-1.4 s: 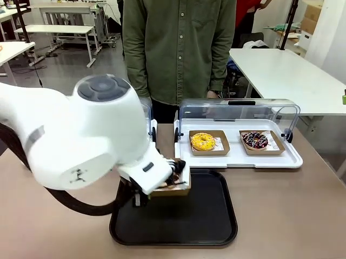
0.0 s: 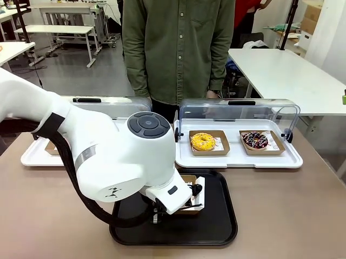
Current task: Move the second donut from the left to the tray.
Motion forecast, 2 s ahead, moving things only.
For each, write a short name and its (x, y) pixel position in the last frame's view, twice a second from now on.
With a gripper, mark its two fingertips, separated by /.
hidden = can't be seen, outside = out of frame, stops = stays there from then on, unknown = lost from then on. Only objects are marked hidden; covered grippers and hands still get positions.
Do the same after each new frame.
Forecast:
robot's left gripper: (159, 221)/(161, 208) (159, 221)/(160, 202) (156, 214)/(159, 184) stops

